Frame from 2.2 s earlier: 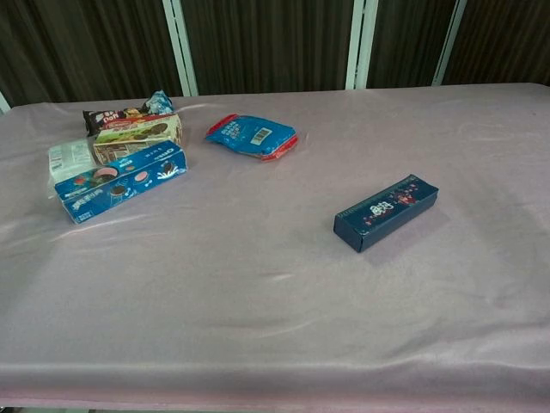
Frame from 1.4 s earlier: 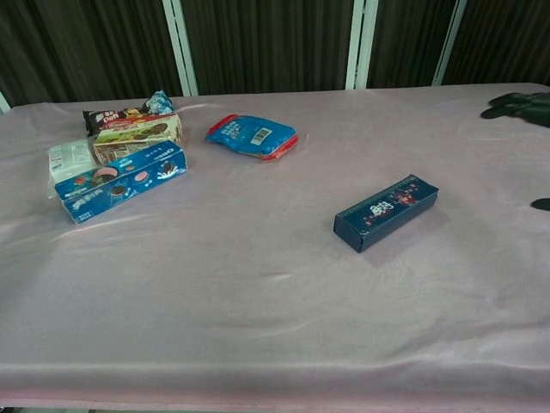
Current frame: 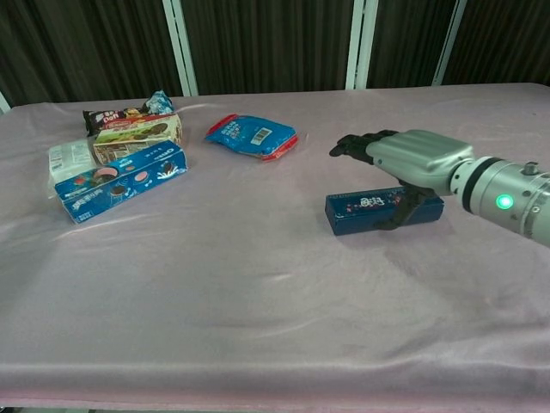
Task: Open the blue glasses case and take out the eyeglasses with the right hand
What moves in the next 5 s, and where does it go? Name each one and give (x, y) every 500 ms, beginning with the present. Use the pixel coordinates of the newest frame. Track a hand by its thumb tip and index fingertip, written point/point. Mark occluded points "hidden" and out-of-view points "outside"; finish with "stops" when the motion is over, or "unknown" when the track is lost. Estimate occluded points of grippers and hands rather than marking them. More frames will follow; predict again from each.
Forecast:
dark blue glasses case: (384, 209) (384, 209) (384, 209) (383, 208) (384, 207) (381, 202) (376, 197) (376, 198) (375, 199) (361, 216) (376, 242)
wire-rimmed eyeglasses: hidden hidden hidden hidden hidden hidden hidden hidden hidden (378, 227) (397, 233)
right robot hand: (375, 225)/(331, 154) (440, 212)/(401, 155) (437, 208)/(409, 170) (427, 205)/(407, 181) (426, 194)/(410, 182) (410, 169)/(393, 147) (396, 159)/(369, 106) (403, 197)/(366, 150) (385, 245)/(351, 210) (402, 275)/(362, 237) (473, 296)/(423, 258)

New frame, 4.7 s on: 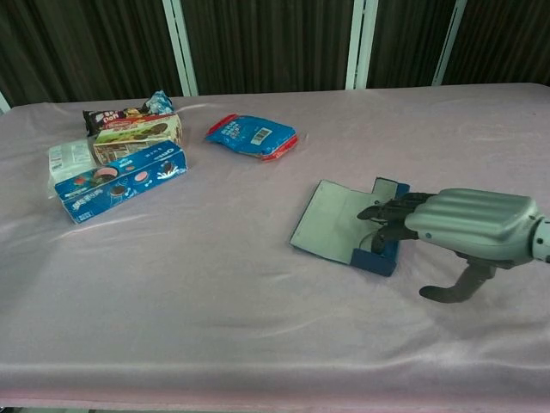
dark blue glasses case: (352, 226) (392, 252) (411, 248) (423, 246) (423, 246) (423, 246) (423, 246) (424, 249) (420, 243) (416, 237) (413, 231)
wire-rimmed eyeglasses: (378, 227) (409, 237) (411, 228) (412, 223) (412, 223) (412, 223) (412, 223) (413, 224) (407, 216) (399, 211) (403, 219)
right robot hand: (421, 292)/(376, 252) (508, 299)/(454, 262) (497, 258)/(451, 226) (478, 216)/(441, 186) (445, 197)/(420, 171) (418, 211)/(405, 197) (412, 212)/(403, 202) (410, 210)/(402, 204) (404, 202)/(398, 195) (401, 196)/(395, 187) (399, 188)/(394, 179)

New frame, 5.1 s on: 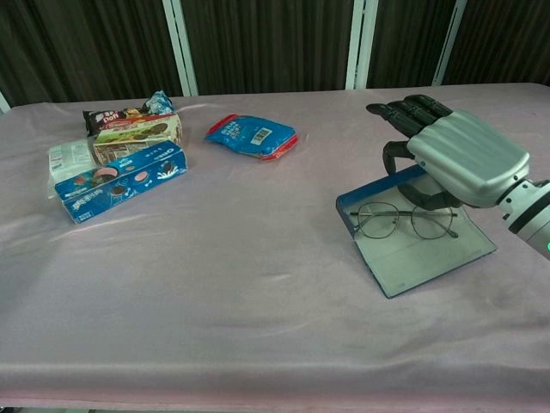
dark blue glasses case: (412, 230) (422, 208) (448, 192) stops
wire-rimmed eyeglasses: (405, 221) (426, 274) (426, 274) (426, 274) (426, 274) (426, 274) (426, 274) (428, 275) (425, 277) (403, 263) (335, 237)
right robot hand: (399, 187)/(394, 177) (415, 170)/(410, 162) (442, 163)/(433, 148) (448, 186)/(427, 153) (440, 210)/(414, 175) (431, 267)/(419, 254) (433, 270)/(425, 261) (433, 270)/(430, 267) (428, 270)/(425, 267) (406, 255)/(403, 252) (338, 229)/(334, 226)

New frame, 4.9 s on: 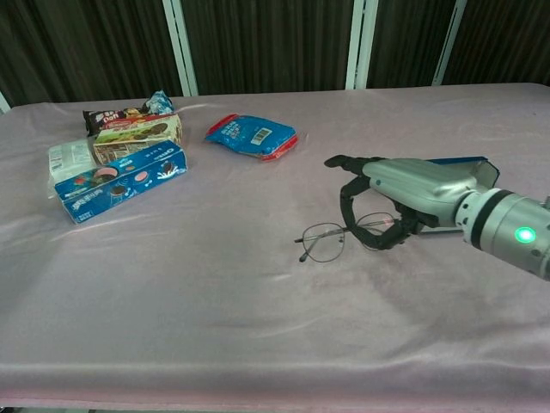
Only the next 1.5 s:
wire-rimmed eyeglasses: (352, 237) (270, 236) stops
right robot hand: (354, 229)/(351, 226) (274, 229)/(270, 225) (420, 217)/(385, 165) (507, 210)/(455, 129)

